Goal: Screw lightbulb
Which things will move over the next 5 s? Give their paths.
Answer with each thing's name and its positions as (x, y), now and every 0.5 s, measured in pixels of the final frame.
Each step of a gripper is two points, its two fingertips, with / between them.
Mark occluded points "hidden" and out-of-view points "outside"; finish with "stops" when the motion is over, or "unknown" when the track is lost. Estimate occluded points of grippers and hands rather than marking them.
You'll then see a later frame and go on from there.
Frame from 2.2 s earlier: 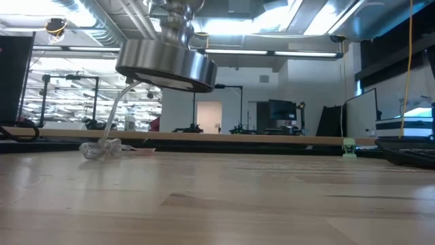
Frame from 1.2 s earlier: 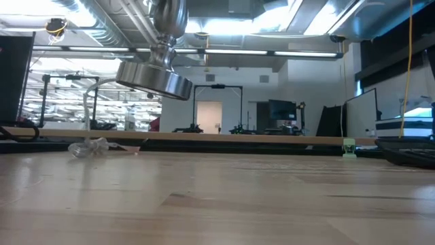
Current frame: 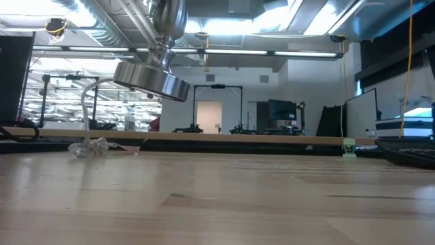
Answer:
silver metal lamp with cord: (158, 58) (159, 57) (163, 60) (154, 51) (145, 43) (137, 34) (147, 39) (152, 41) (145, 44) (140, 46) (138, 44)

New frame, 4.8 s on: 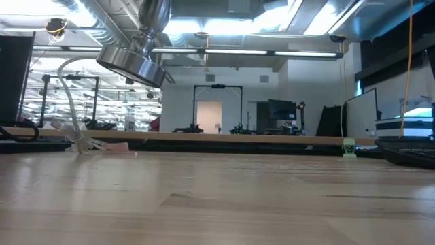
silver metal lamp with cord: (139, 46) (135, 41) (137, 23) (152, 24) (157, 25) (132, 33) (128, 38) (124, 39) (118, 37) (126, 20) (179, 46)

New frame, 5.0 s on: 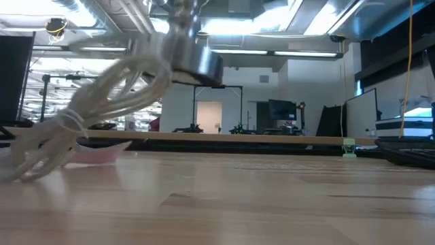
silver metal lamp with cord: (179, 46) (198, 52) (210, 57) (204, 59) (211, 60) (206, 62) (191, 61) (183, 58) (178, 59) (173, 60) (170, 68)
robot's left gripper: outside outside outside outside outside outside outside outside outside outside (190, 5)/(198, 1)

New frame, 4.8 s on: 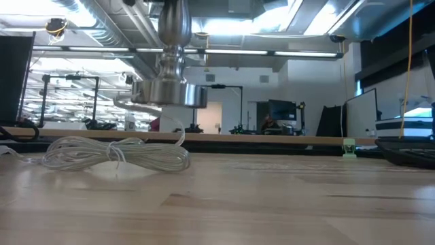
silver metal lamp with cord: (171, 65) (169, 72) (171, 78) (183, 76) (158, 71) (107, 64) (115, 61) (143, 62) (163, 65) stops
robot's left gripper: outside (192, 12)/(199, 9) (195, 18)/(202, 15) (199, 17)/(206, 13) outside outside outside outside outside outside (194, 5)/(202, 3)

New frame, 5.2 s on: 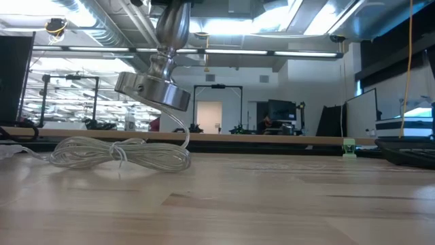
silver metal lamp with cord: (161, 64) (152, 62) (144, 60) (154, 64) (194, 77) (215, 89) (213, 94) (210, 94) stops
white light bulb: hidden hidden hidden hidden hidden (292, 3) (292, 5) (280, 21) (295, 96) (300, 121) (300, 130)
robot's left gripper: (195, 4)/(202, 1) outside outside outside (228, 14)/(230, 7) (243, 52)/(246, 48) (239, 68)/(245, 61) (207, 72)/(210, 61) (183, 61)/(182, 43) stops
robot's right gripper: outside outside outside outside outside outside outside (276, 29)/(272, 36) (315, 126)/(310, 123) (319, 163)/(312, 157) (327, 144)/(317, 140)

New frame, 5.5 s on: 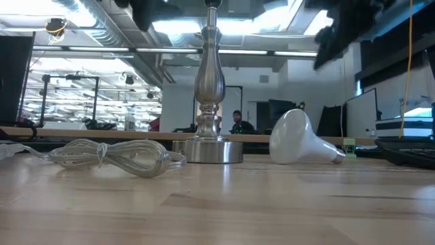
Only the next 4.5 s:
white light bulb: (301, 139) (308, 138) (326, 137) (365, 138) (397, 139) (410, 141) (411, 141) (405, 140) (394, 138) (360, 137)
robot's left gripper: (185, 22)/outside (161, 24)/(156, 6) (148, 44)/(146, 25) (130, 44)/(117, 27) (117, 51)/(103, 34) (113, 39)/(95, 20) (112, 56)/(93, 39) (114, 60)/(98, 46) stops
robot's right gripper: (324, 68)/(315, 75) (320, 33)/(317, 39) (323, 34)/(320, 40) (335, 31)/(332, 37) (343, 41)/(339, 46) (346, 56)/(341, 61) (352, 55)/(347, 59) (359, 60)/(351, 64) stops

